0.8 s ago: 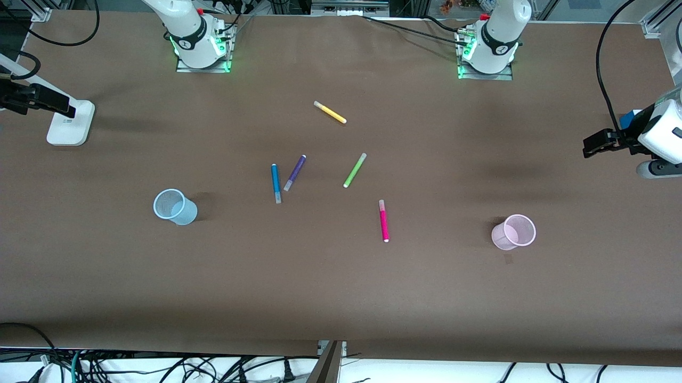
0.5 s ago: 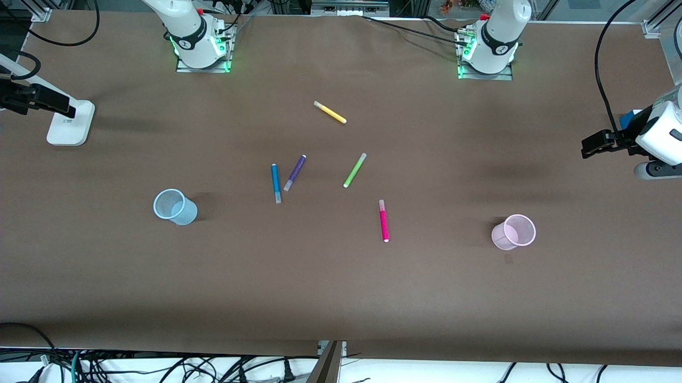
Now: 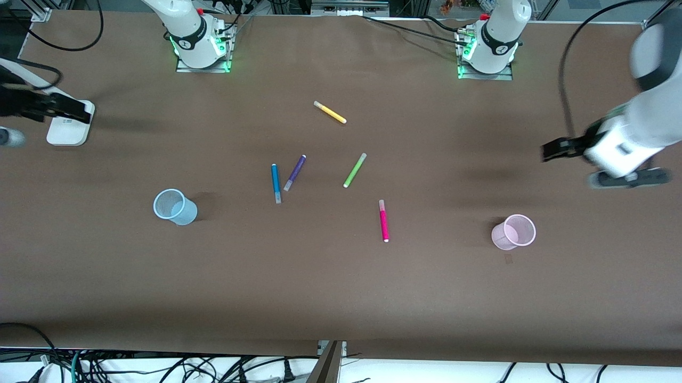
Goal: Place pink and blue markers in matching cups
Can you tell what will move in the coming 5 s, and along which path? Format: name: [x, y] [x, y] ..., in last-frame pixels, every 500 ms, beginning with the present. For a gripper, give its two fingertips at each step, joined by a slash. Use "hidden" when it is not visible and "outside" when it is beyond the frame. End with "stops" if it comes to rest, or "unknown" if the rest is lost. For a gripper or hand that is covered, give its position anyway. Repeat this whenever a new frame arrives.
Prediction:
blue marker: [276, 183] [276, 183] [276, 183] [276, 183] [276, 183] [276, 183] [273, 186] [265, 194] [254, 199] [220, 200] [190, 201]
pink marker: [384, 220] [384, 220] [384, 220] [384, 220] [389, 219] [415, 218] [440, 221] [446, 227] [446, 228] [446, 228] [450, 235]
robot's left gripper: [545, 158]/[584, 156] [421, 192]/[454, 189] [383, 199]/[412, 196] [376, 205]/[400, 204] [384, 207]/[389, 207] [425, 197]/[429, 198] [455, 190]/[460, 192] [456, 219]/[478, 232] [447, 218]/[468, 233] [448, 219]/[465, 231] [454, 226]/[459, 229]
robot's right gripper: [45, 118]/[88, 120] [144, 170]/[180, 164] [212, 196]/[243, 189] [248, 192]/[275, 185] [254, 187]/[281, 180] [257, 185]/[277, 181] [266, 187]/[274, 185] [262, 195]/[267, 193] [256, 198]/[261, 196] [212, 201]/[217, 198] [188, 205]/[191, 200]

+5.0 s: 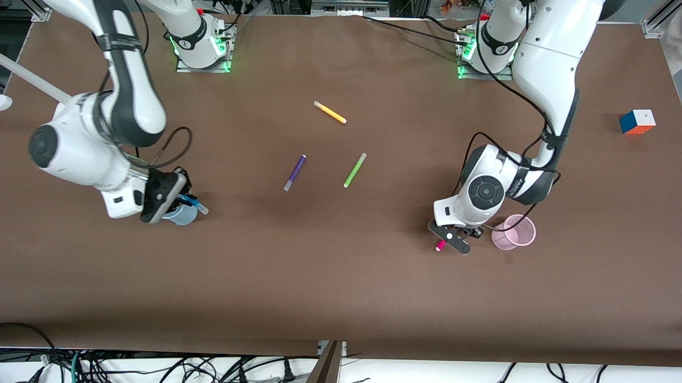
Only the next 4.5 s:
blue marker: [191, 201] [180, 202] [171, 202] [173, 204] [175, 207] stops
pink marker: [450, 235] hidden hidden hidden hidden [517, 230] stops
robot's left gripper: [454, 225]/[458, 228] [487, 216]/[492, 220] [561, 207]/[566, 212] [560, 214]/[563, 219] [549, 210]/[562, 230] [534, 186]/[572, 205] [578, 155]/[626, 163] [600, 127]/[649, 128] [594, 128]/[643, 130] unknown
robot's right gripper: [190, 204]/[193, 199] [172, 204]/[174, 199] [177, 207]/[179, 202] [173, 205]/[174, 200] [160, 220]/[166, 198] [139, 222]/[154, 193] [130, 191]/[157, 174] [109, 152]/[147, 149] [56, 105]/[100, 107] unknown

